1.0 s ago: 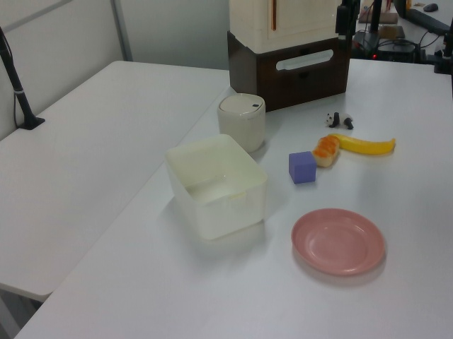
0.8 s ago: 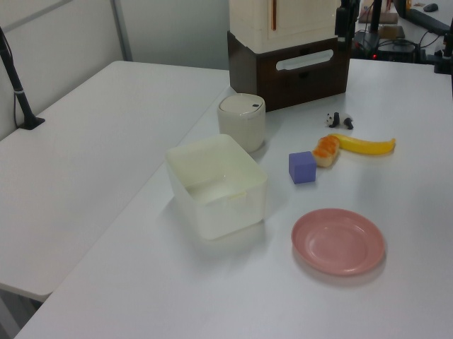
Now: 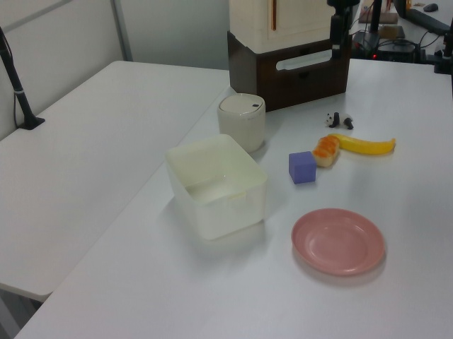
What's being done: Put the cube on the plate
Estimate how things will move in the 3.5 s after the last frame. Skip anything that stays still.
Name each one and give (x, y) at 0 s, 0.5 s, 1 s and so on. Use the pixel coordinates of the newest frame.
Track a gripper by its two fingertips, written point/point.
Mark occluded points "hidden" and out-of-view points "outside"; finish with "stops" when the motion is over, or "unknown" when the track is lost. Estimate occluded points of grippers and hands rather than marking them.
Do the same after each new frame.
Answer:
purple cube: (302, 167) (302, 167) (302, 167) (302, 167) (308, 173) (322, 203) (332, 234) (331, 242)
gripper: (343, 46)/(337, 58) (324, 84)/(325, 98) (303, 138)/(307, 155) (299, 160)/(305, 177) (304, 165)/(310, 177) (313, 197)/(321, 211) (324, 219)/(341, 242) (304, 150)/(313, 174)

